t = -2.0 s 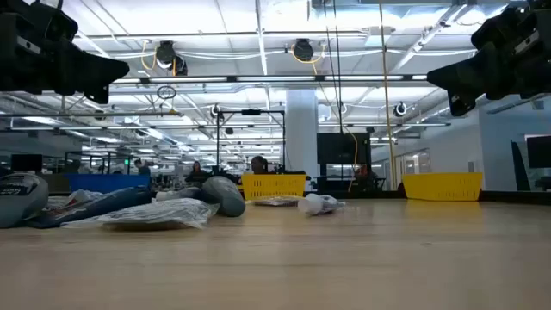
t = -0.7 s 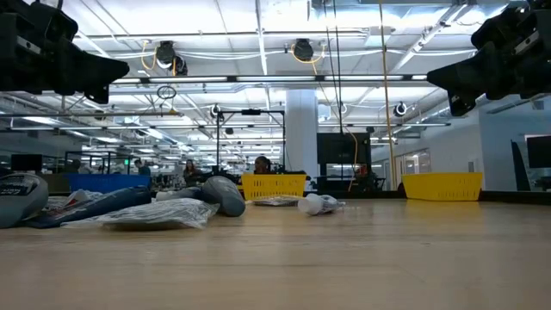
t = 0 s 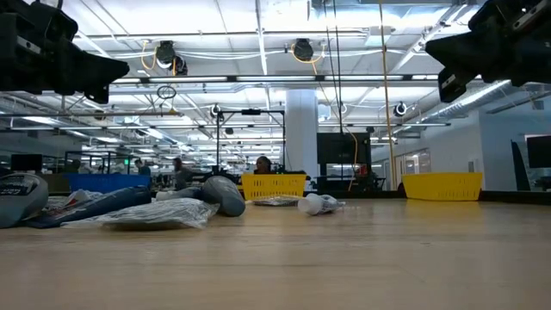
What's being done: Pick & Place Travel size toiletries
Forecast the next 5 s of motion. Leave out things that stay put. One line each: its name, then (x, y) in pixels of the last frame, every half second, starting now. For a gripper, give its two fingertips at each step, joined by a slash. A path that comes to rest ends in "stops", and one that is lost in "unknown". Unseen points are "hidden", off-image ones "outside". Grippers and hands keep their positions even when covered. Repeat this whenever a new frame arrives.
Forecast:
small white-capped bottle in plastic wrap: (320, 204) (320, 204) (320, 204) (321, 204) (335, 182) (359, 150) hidden hidden hidden hidden hidden
robot's right gripper: (427, 62)/(427, 62) (389, 115)/(384, 119) (336, 148)/(316, 157) (327, 198)/(305, 199) (320, 197)/(315, 197) (471, 108)/(469, 113) outside outside outside outside outside

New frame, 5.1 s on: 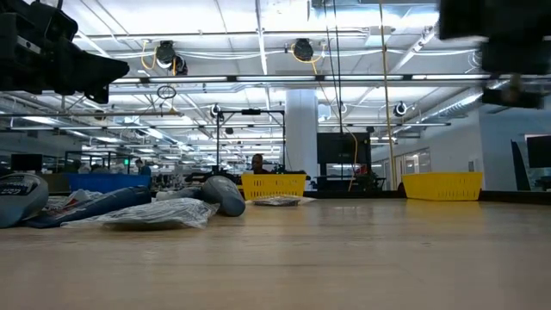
round black compact in plastic wrap: (277, 201) (277, 201) (277, 201) (280, 199) (286, 196) (257, 124) (268, 156) (263, 168) (275, 172) stops
robot's right gripper: (472, 28)/(469, 52) (318, 122)/(318, 127) (279, 186)/(280, 178) (281, 209)/(282, 202) (282, 181)/(283, 180) (268, 99)/(268, 99) (275, 133)/(275, 133) (274, 148)/(274, 148) (280, 152)/(280, 152) (285, 160)/(285, 160) (282, 155)/(282, 155)

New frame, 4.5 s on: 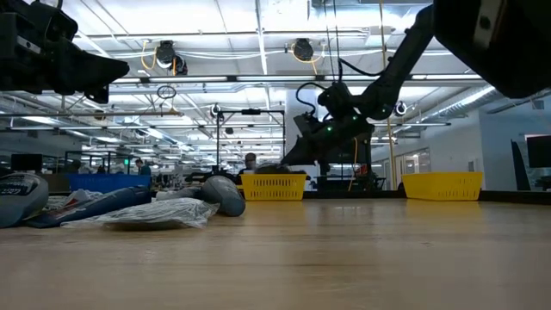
robot's left gripper: (129, 67)/(128, 66) (129, 67)/(128, 66) (129, 67)/(128, 66) (129, 67)/(128, 66) (129, 67)/(128, 66) (129, 67)/(128, 66) (129, 55)/(128, 54) outside (181, 85)/(181, 84) (209, 122)/(210, 122) (194, 156)/(195, 155)
robot's right gripper: (285, 160)/(285, 160) (282, 155)/(282, 155) (290, 162)/(290, 163) (276, 154)/(283, 157) (266, 136)/(268, 136) (275, 118)/(275, 118) (286, 153)/(286, 153) (338, 155)/(338, 155) (296, 150)/(296, 150) (296, 150)/(296, 150) (298, 160)/(298, 160)

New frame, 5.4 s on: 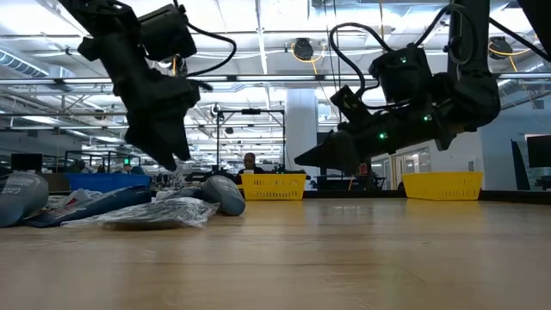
small blue-grey toiletry tube: (182, 196) (179, 197) (176, 197) (167, 144) (138, 136) (131, 132) (132, 127) (133, 121) (120, 140) (117, 151) (120, 156)
robot's left gripper: (175, 173)/(188, 164) (166, 207)/(189, 201) (173, 211)/(183, 209) (174, 144)/(180, 141) (146, 128)/(150, 130) (138, 143)/(143, 145) (158, 137)/(163, 138) (132, 125)/(136, 126) (112, 141)/(117, 143) (108, 155)/(112, 159) (116, 161)/(120, 164)
robot's right gripper: (299, 161)/(299, 161) (300, 159)/(300, 159) (315, 185)/(315, 185) (307, 164)/(307, 164) (308, 162)/(308, 162) (311, 172)/(311, 172) (310, 168)/(310, 168) stops

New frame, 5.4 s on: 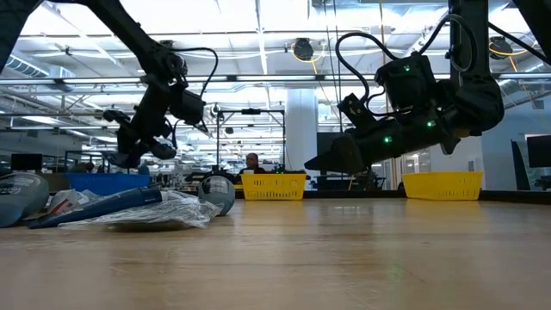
grey rounded toiletry bottle: (216, 195) (216, 195) (216, 195) (216, 195) (216, 195) (216, 195) (216, 195) (216, 195) (224, 196) (246, 198) (269, 194)
robot's left gripper: (121, 162)/(125, 165) (120, 168)/(124, 171) (121, 178)/(125, 181) (121, 181)/(126, 184) (112, 164)/(125, 172) (197, 125)/(208, 122) (223, 140)/(233, 132) (170, 170)/(183, 173) (189, 203)/(196, 203) (215, 213)/(224, 210) (209, 201)/(218, 197)
robot's right gripper: (309, 165)/(309, 165) (309, 165)/(309, 165) (309, 165)/(309, 165) (309, 165)/(309, 165) (309, 165)/(309, 165) (309, 165)/(309, 165) (307, 162)/(307, 162) (255, 143)/(256, 143) (229, 148)/(243, 154) (229, 199)/(254, 204) (252, 218)/(264, 213)

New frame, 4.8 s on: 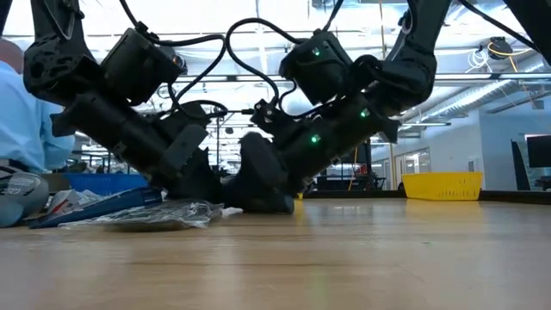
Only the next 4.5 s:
grey rounded toiletry bottle: (261, 201) (281, 184) (365, 147) (406, 154) (437, 171) hidden hidden hidden hidden hidden
robot's left gripper: (221, 210)/(230, 206) (205, 184)/(218, 182) (218, 196)/(232, 196) (216, 206)/(230, 207) (216, 208)/(230, 209) (216, 208)/(230, 209) (216, 208)/(230, 209) (216, 208)/(230, 209) (219, 211)/(233, 210) (221, 213)/(235, 209)
robot's right gripper: (234, 219)/(255, 216) (283, 193)/(290, 189) (357, 142)/(368, 140) (421, 155)/(435, 150) (432, 172)/(447, 166) (432, 178)/(448, 171) (431, 178)/(447, 170) (405, 134)/(420, 129) (328, 127)/(328, 128) (272, 153)/(253, 151)

